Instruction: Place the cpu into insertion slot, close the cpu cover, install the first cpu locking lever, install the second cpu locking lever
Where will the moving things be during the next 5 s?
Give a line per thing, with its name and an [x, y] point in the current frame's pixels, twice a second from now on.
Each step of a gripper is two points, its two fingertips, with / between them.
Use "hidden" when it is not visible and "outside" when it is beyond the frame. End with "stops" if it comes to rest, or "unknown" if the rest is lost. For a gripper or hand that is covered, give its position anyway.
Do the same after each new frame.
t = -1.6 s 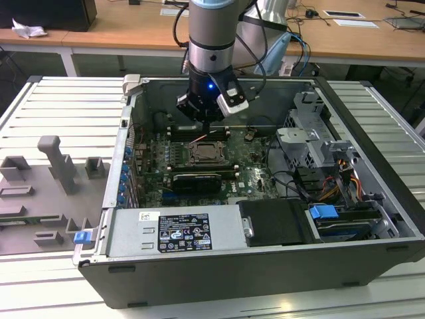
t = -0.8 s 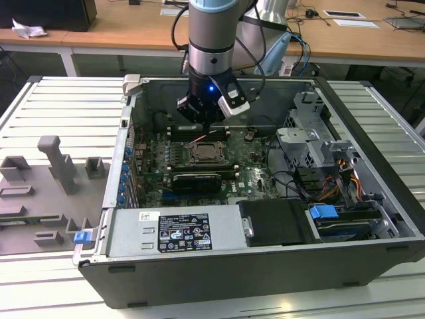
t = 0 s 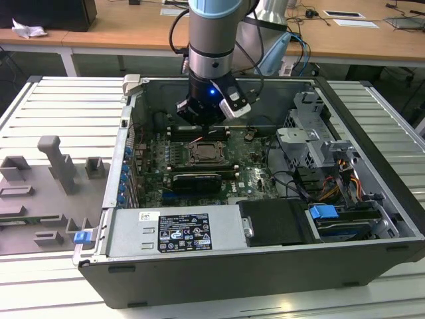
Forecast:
gripper: [205, 138]/[204, 138] [204, 139]/[204, 139] [204, 137]/[204, 137] [204, 137]/[204, 137] [204, 136]/[204, 136] [205, 136]/[205, 136] [209, 136]/[208, 136] [211, 137]/[210, 137] [211, 139]/[211, 139] [211, 141]/[211, 141] [211, 143]/[211, 143]

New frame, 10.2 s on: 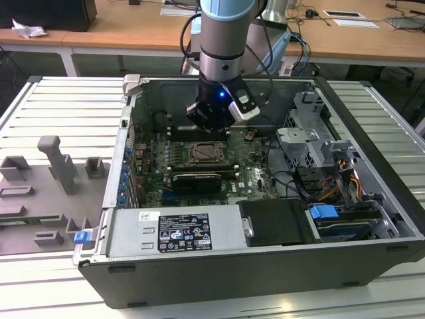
gripper: [213, 142]/[213, 142] [214, 145]/[214, 145] [214, 148]/[214, 148] [214, 148]/[214, 148] [215, 146]/[214, 146] [215, 149]/[215, 149] [215, 150]/[215, 150] [215, 151]/[215, 151] [216, 154]/[216, 154] stops

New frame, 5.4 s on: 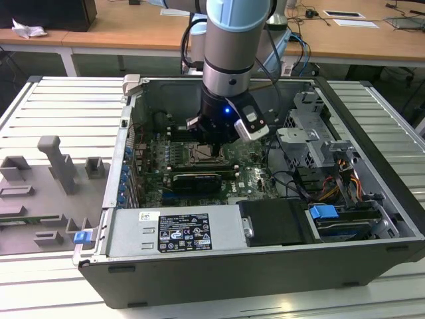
gripper: [215, 157]/[215, 157] [215, 159]/[215, 159] [214, 159]/[213, 159] [211, 159]/[211, 159] [203, 160]/[203, 160] [202, 162]/[202, 162] stops

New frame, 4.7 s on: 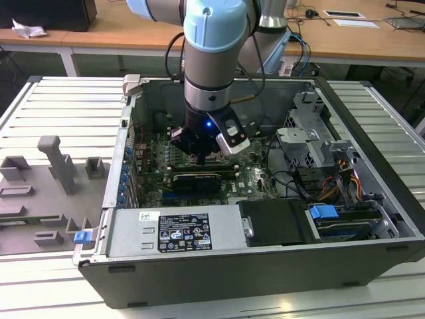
gripper: [202, 165]/[201, 165] [202, 166]/[201, 166] [202, 166]/[201, 167] [201, 166]/[201, 166] [195, 165]/[195, 165] [192, 165]/[192, 165] stops

